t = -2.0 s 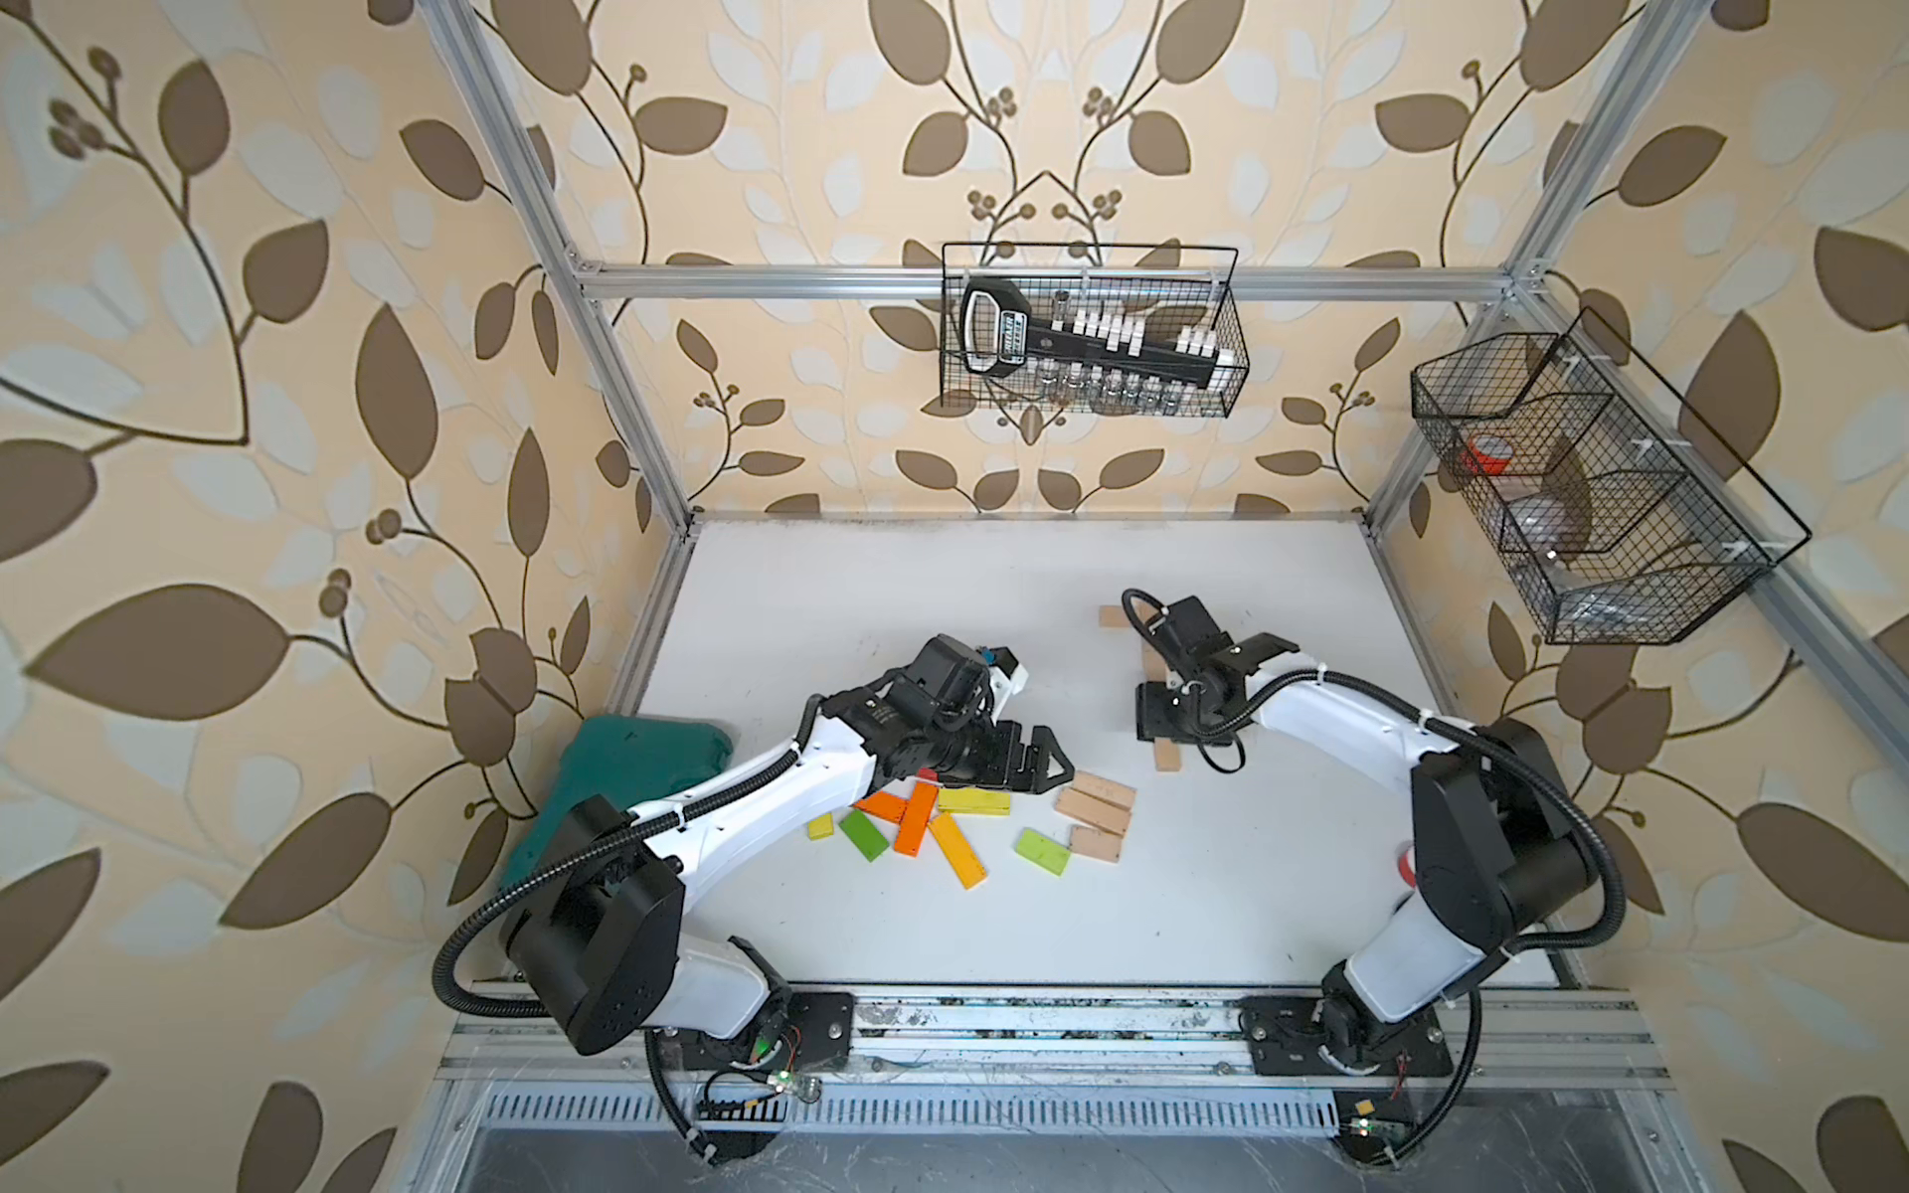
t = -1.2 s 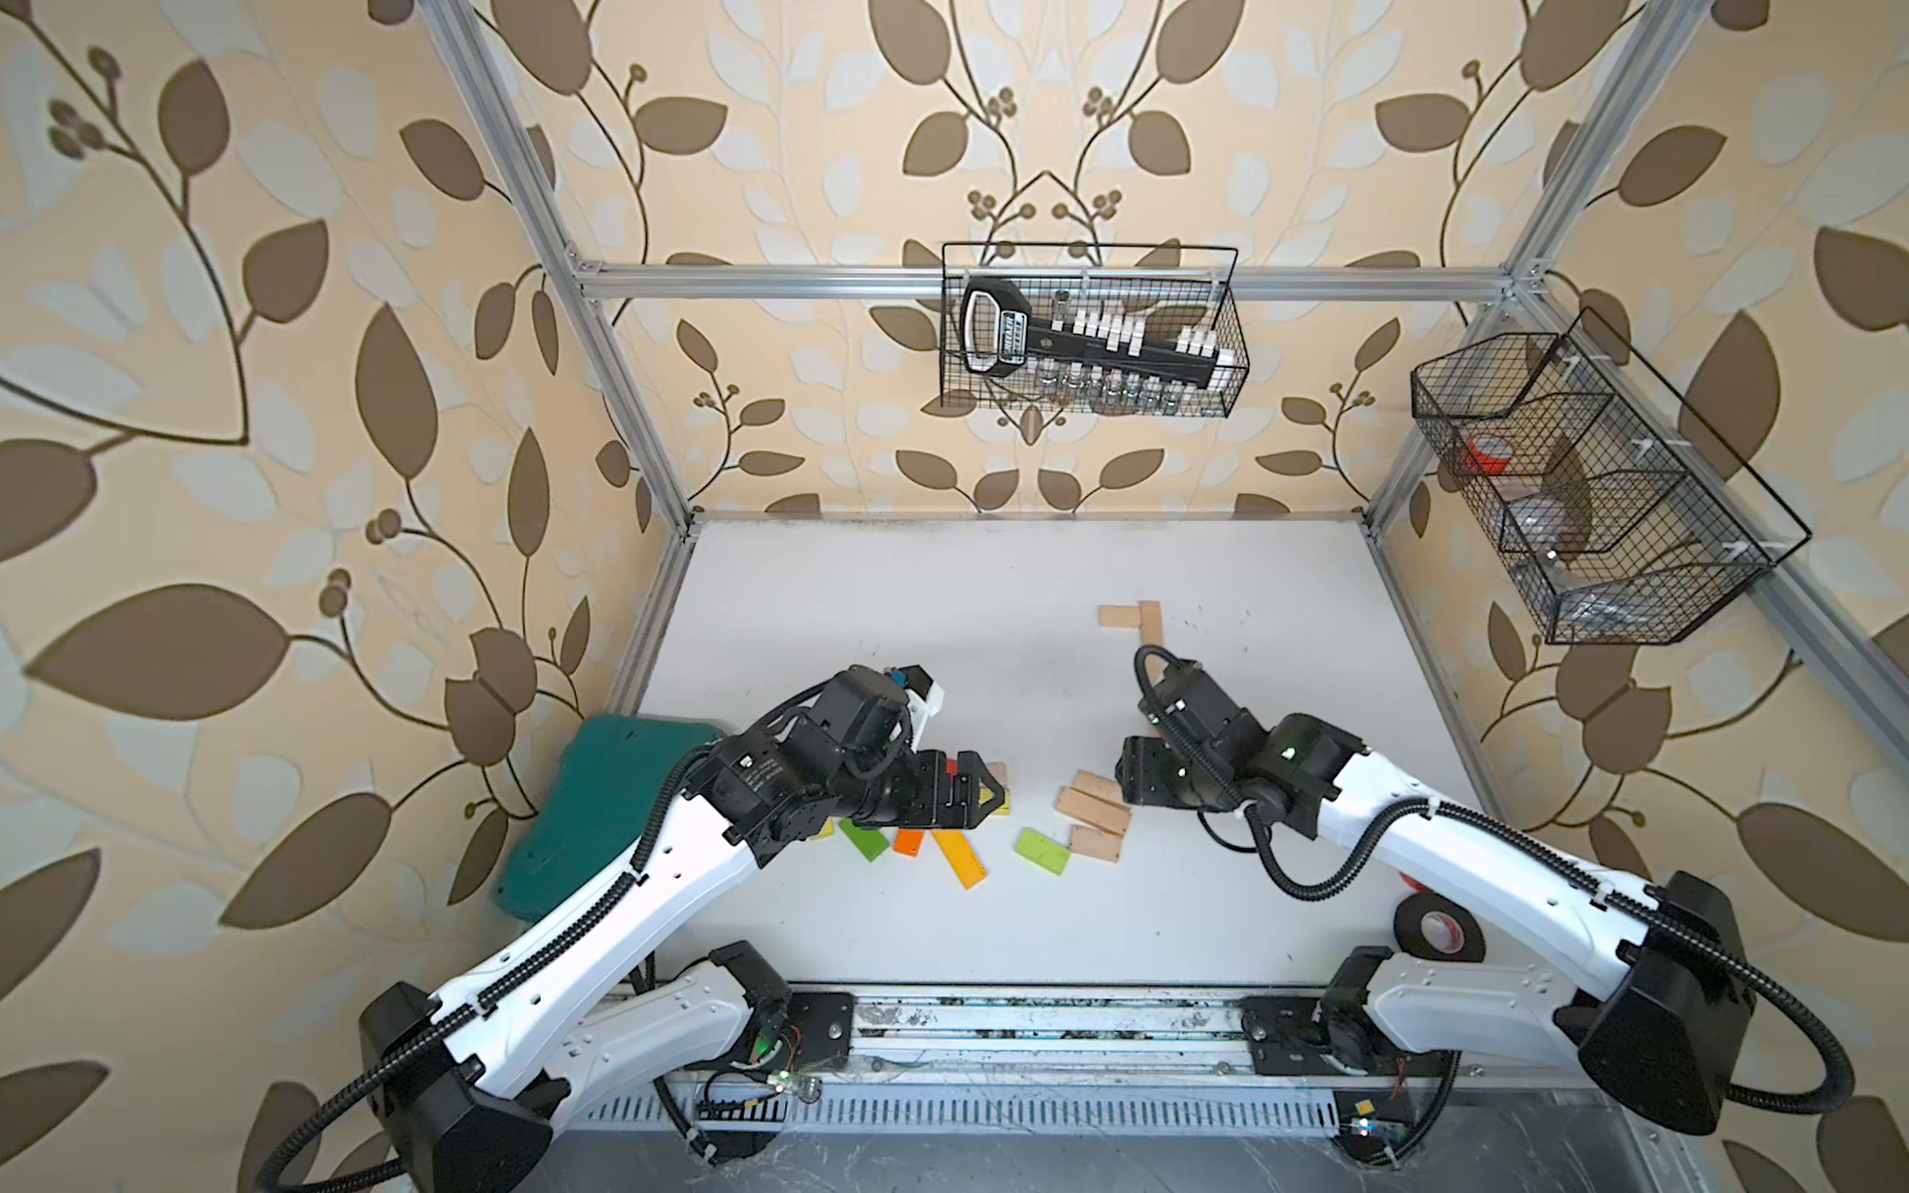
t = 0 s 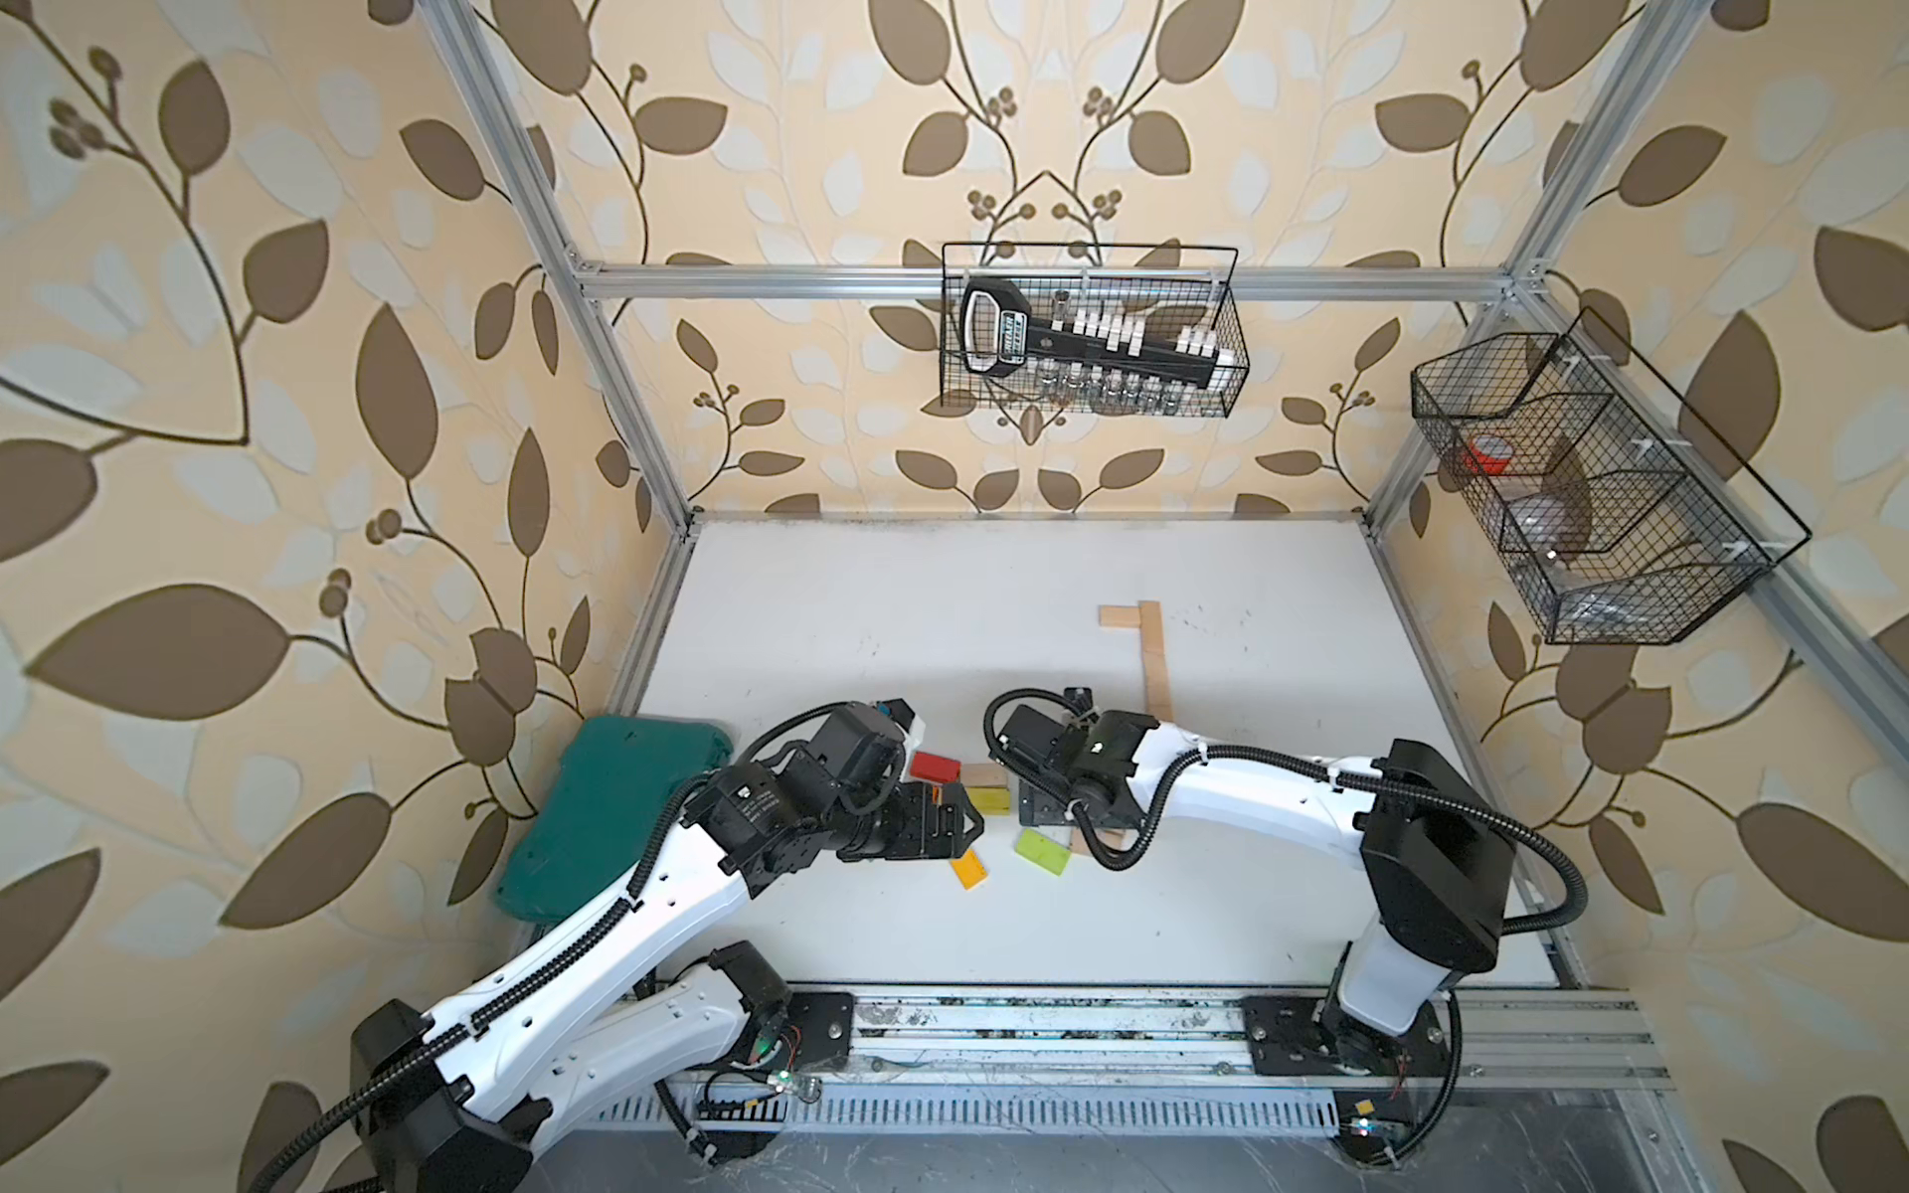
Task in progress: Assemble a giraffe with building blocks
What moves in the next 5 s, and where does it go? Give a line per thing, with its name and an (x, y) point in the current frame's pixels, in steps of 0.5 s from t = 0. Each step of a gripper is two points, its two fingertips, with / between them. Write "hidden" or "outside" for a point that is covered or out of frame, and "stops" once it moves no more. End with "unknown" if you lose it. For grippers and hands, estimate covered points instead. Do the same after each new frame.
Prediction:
long yellow block: (972, 799) (972, 799) (972, 799) (972, 799) (972, 799) (972, 799) (1006, 772) (1142, 665) hidden hidden (1235, 755)
robot's left gripper: (905, 829)/(980, 826) (879, 800)/(955, 801) (873, 803)/(950, 805) (859, 805)/(936, 806) (852, 807)/(931, 809) (850, 805)/(928, 808) (849, 803)/(928, 807) (889, 781)/(966, 791) (922, 760)/(995, 770) stops
robot's right gripper: (1038, 800)/(1108, 802) (1023, 816)/(1068, 781) (1013, 832)/(1029, 781) (1005, 829)/(1007, 782) (1005, 831)/(1006, 791) (989, 810)/(989, 792) (1020, 792)/(1022, 774) (1177, 698)/(1196, 700) (1259, 741)/(1271, 757) (1243, 755)/(1250, 771) (1208, 740)/(1220, 776)

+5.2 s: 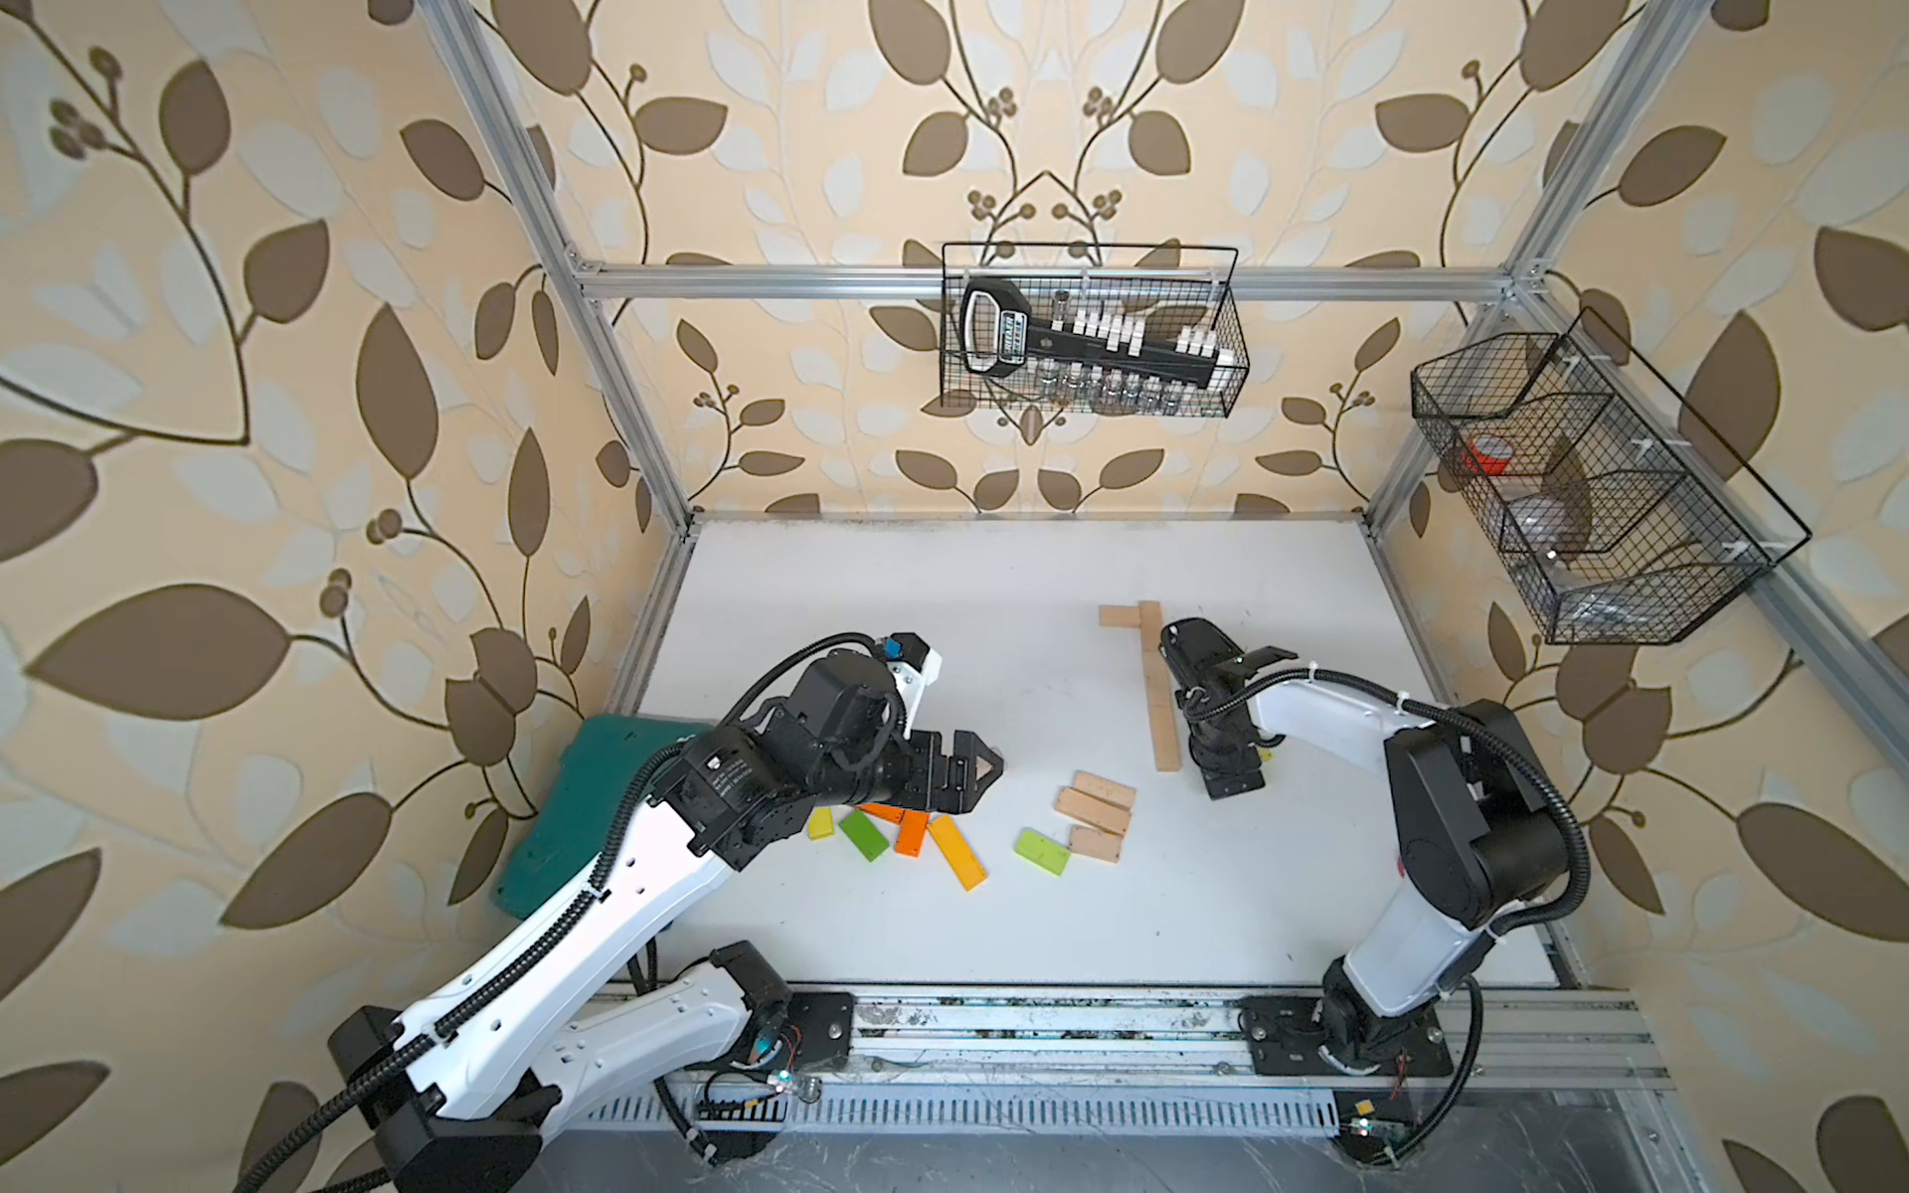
robot's right gripper: (1202, 719)/(1226, 786) (1249, 664)/(1279, 736) (1257, 703)/(1284, 759) (1257, 724)/(1280, 772) (1251, 734)/(1264, 769) (1248, 731)/(1257, 761) (1247, 733)/(1252, 750) (1254, 752)/(1259, 769) stops

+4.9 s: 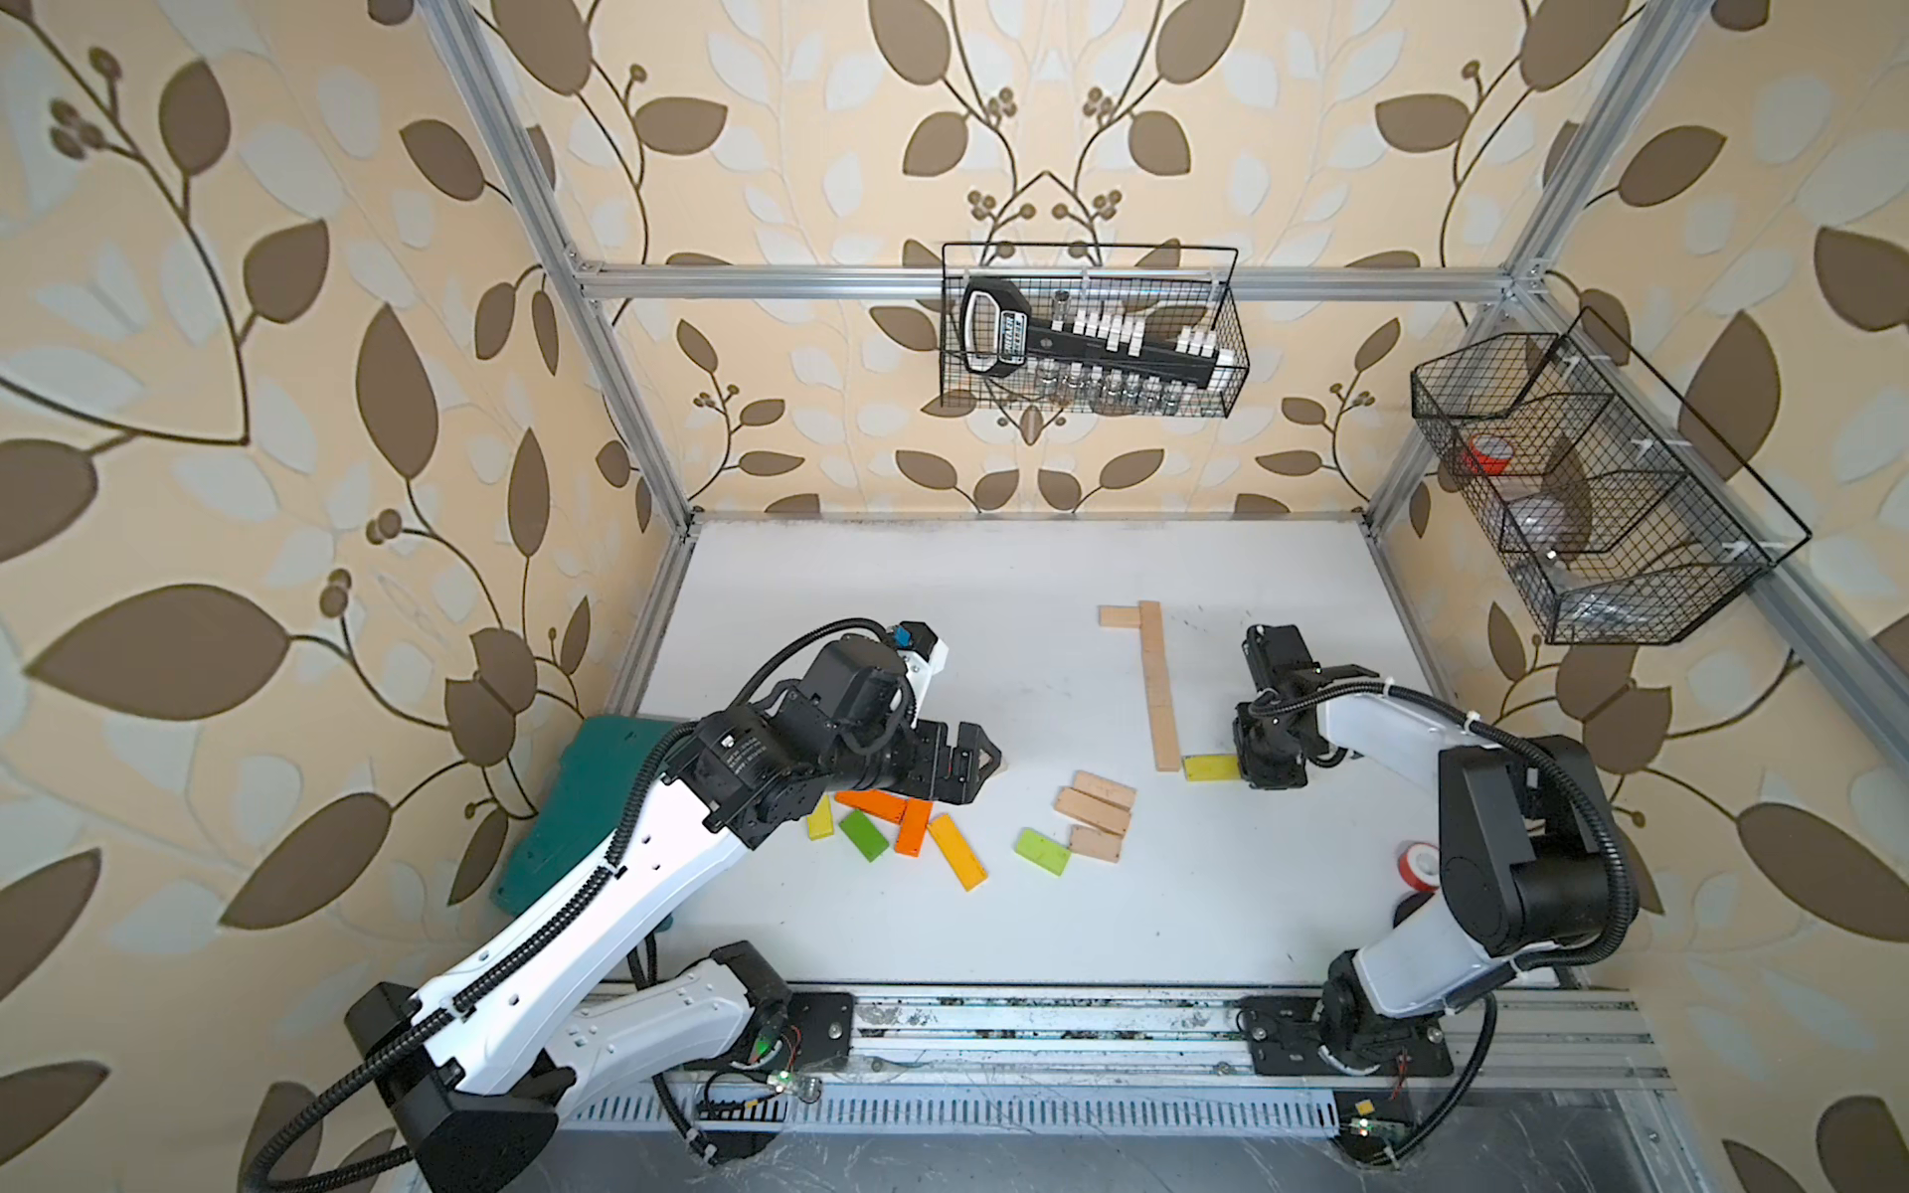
robot's left gripper: (920, 743)/(997, 758) (917, 740)/(993, 756) (915, 739)/(992, 754) (914, 738)/(991, 754) (913, 737)/(989, 752) (908, 740)/(984, 755) (895, 746)/(974, 759) (882, 744)/(962, 756) (850, 746)/(932, 753) (777, 741)/(862, 736) (755, 737)/(840, 728)
robot's right gripper: (1245, 758)/(1248, 775) (1243, 755)/(1246, 774) (1240, 751)/(1243, 770) (1238, 747)/(1241, 772) (1237, 739)/(1241, 774) (1249, 710)/(1254, 783) (1291, 670)/(1306, 729) (1095, 705)/(1145, 705) (994, 853)/(1022, 808) (937, 850)/(972, 807) (944, 859)/(974, 828)

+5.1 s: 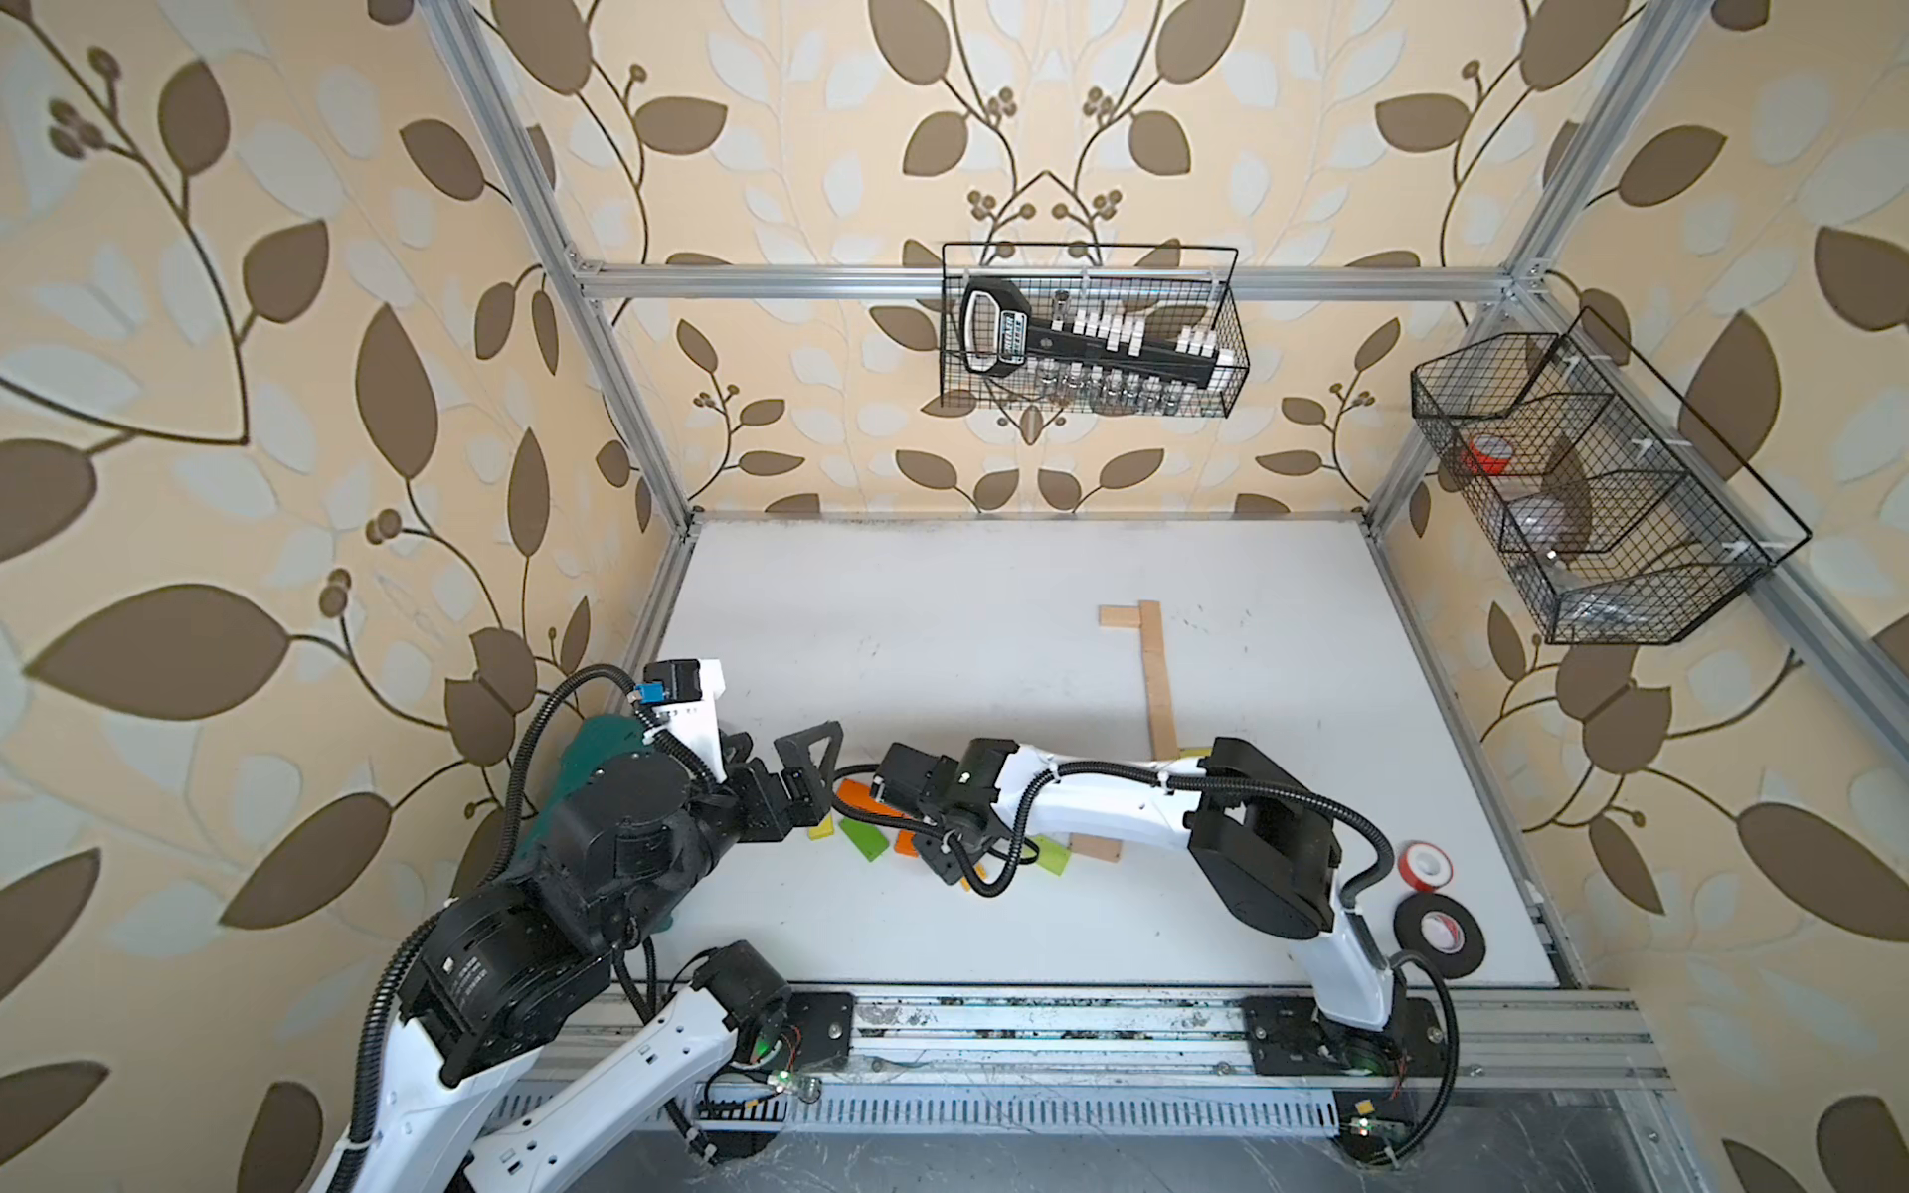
long amber block: (958, 850) (985, 799) (1103, 765) (1280, 743) (1306, 756) (1293, 763) stops
robot's left gripper: (755, 737)/(840, 728) (755, 737)/(841, 728) (843, 721)/(924, 723) (970, 747)/(1039, 768) (985, 754)/(1052, 779) (983, 751)/(1050, 779) (978, 748)/(1046, 776) (976, 746)/(1045, 775) (976, 746)/(1044, 775) (972, 747)/(1040, 776) (948, 749)/(1019, 777)
robot's right gripper: (943, 858)/(970, 831) (962, 844)/(973, 836) (1173, 653)/(1187, 661) (1328, 718)/(1333, 732) (1311, 751)/(1314, 764) (1290, 757)/(1295, 774) (1284, 750)/(1291, 775) (1280, 750)/(1285, 770) (1277, 742)/(1284, 771) (1279, 727)/(1290, 774) (1283, 671)/(1310, 722)

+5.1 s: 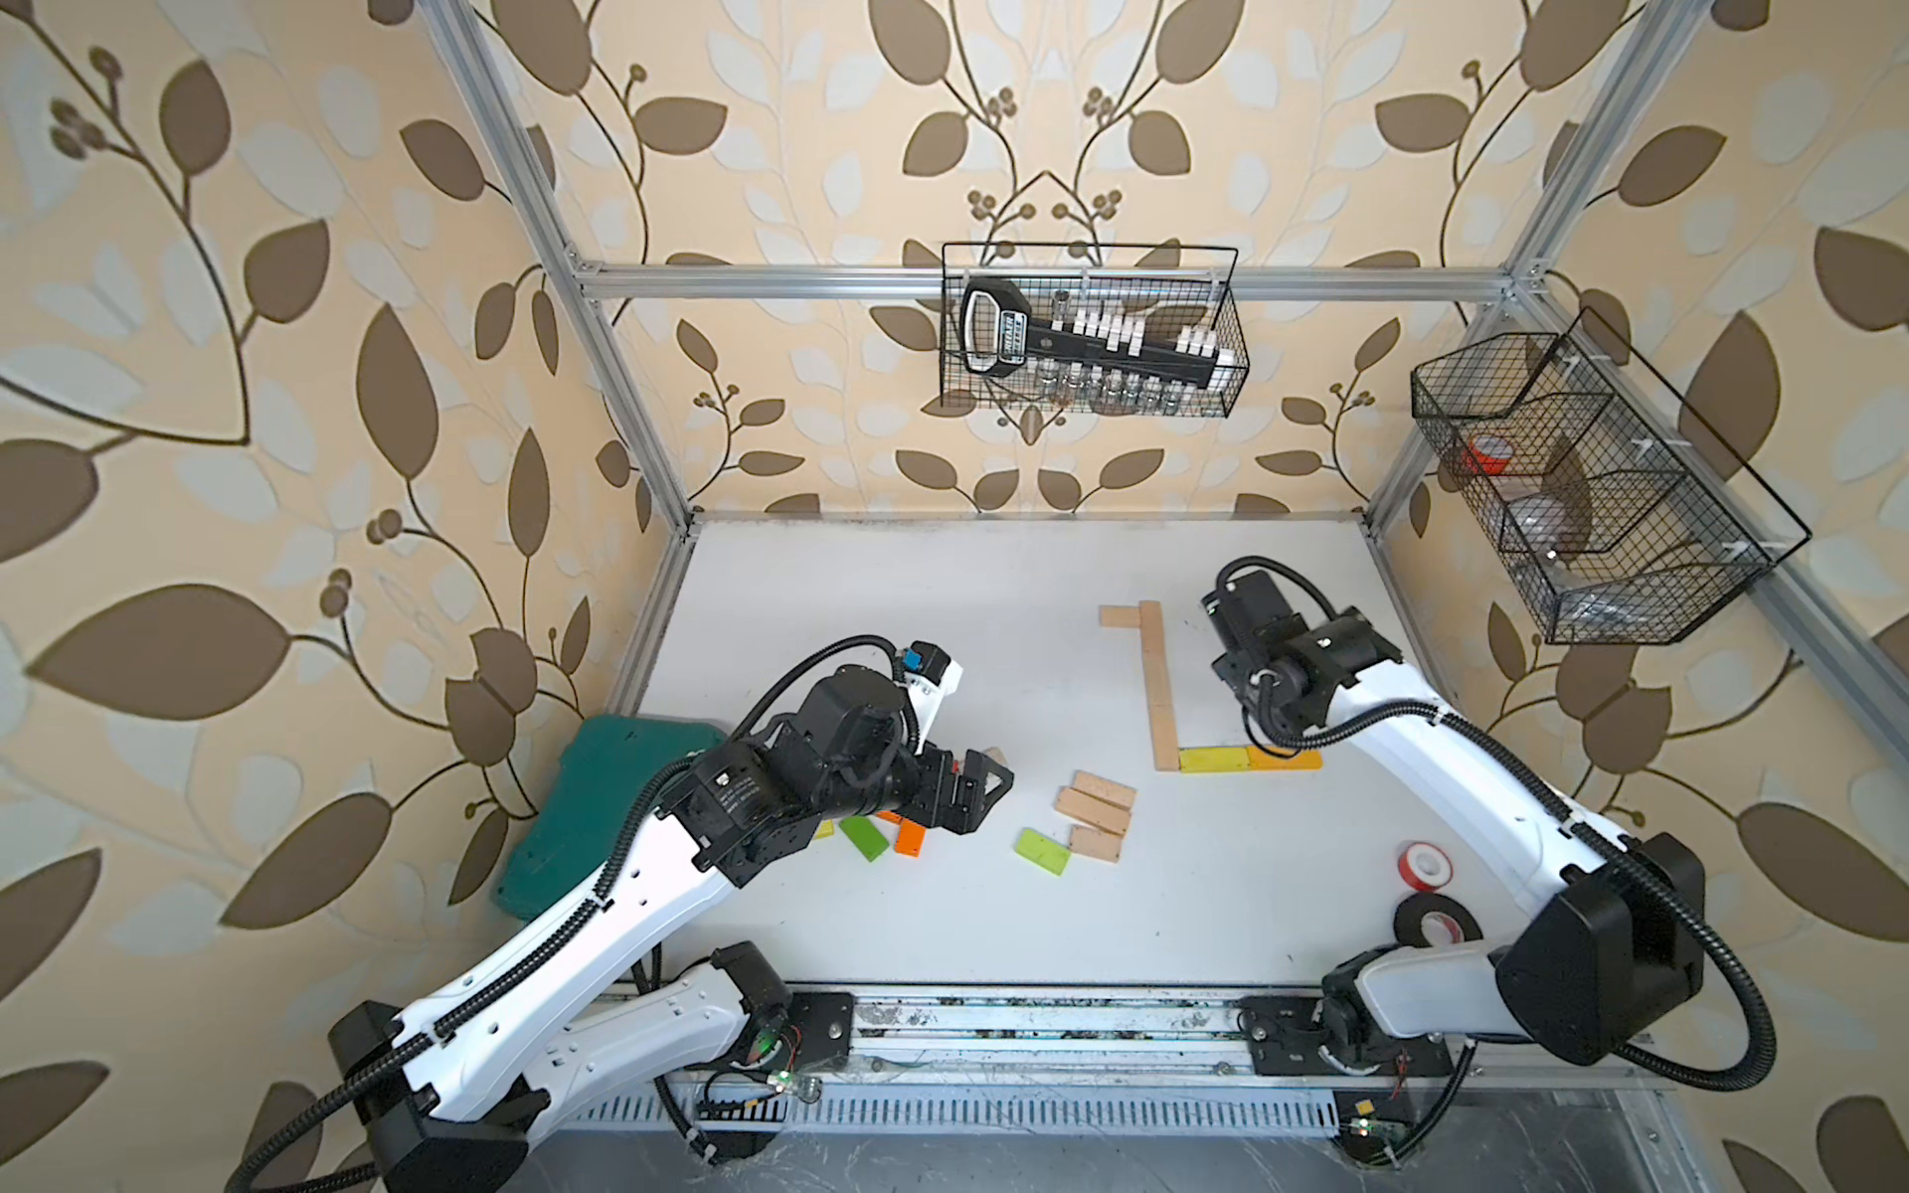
lime green block: (1041, 850) (1041, 850) hidden hidden hidden hidden hidden (1160, 725) hidden (1179, 834) (1172, 819)
robot's left gripper: (938, 753)/(1009, 780) (858, 765)/(935, 777) (864, 825)/(937, 823) (881, 832)/(953, 829) (883, 832)/(955, 830) (894, 832)/(964, 830) (920, 820)/(982, 823) (940, 809)/(1001, 810) (964, 816)/(1027, 813) stops
robot's right gripper: (1244, 669)/(1281, 713) (1051, 787)/(1092, 774) (1010, 869)/(1044, 836) (1017, 857)/(1049, 827) (1024, 863)/(1052, 837) (1027, 859)/(1040, 847) (1036, 814)/(1051, 805) (1158, 730)/(1176, 732) (1181, 820)/(1199, 825) (1172, 828)/(1190, 832) (1154, 811)/(1192, 819)

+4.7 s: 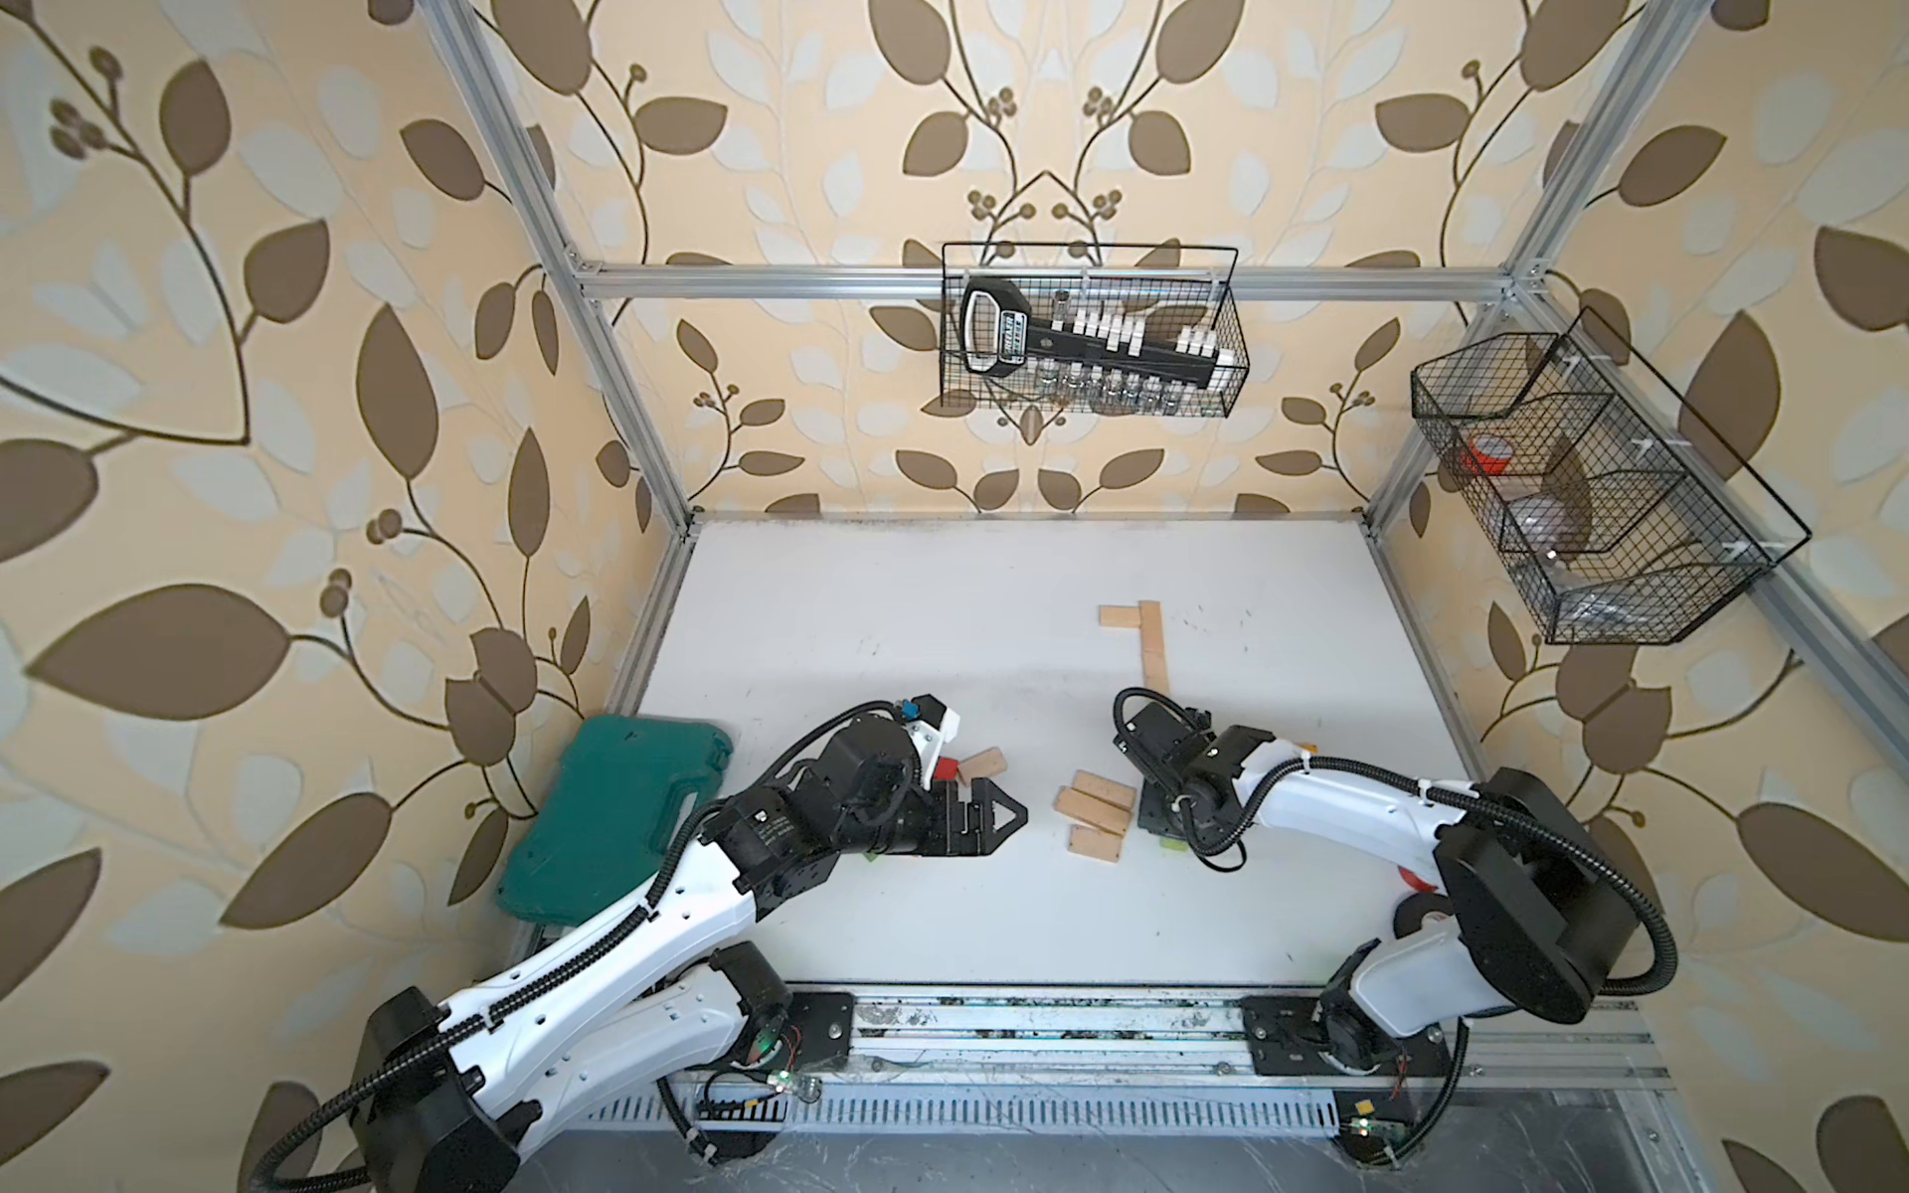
robot's left gripper: (962, 817)/(1024, 815) (960, 819)/(1023, 817) (959, 820)/(1022, 820) (959, 821)/(1022, 821) (957, 819)/(1022, 820) (956, 818)/(1021, 819) (956, 818)/(1021, 819) (956, 818)/(1021, 819) (949, 811)/(1016, 813) (933, 809)/(1002, 811) (904, 839)/(969, 834)
robot's right gripper: (1162, 817)/(1187, 823) (1154, 819)/(1191, 827) (1156, 827)/(1174, 831) (1161, 810)/(1178, 814) (1156, 806)/(1175, 810) (1154, 804)/(1177, 809) (1153, 801)/(1180, 807) (1147, 796)/(1183, 803) (1149, 727)/(1192, 737) (1133, 769)/(1172, 767) (1069, 850)/(1111, 833)

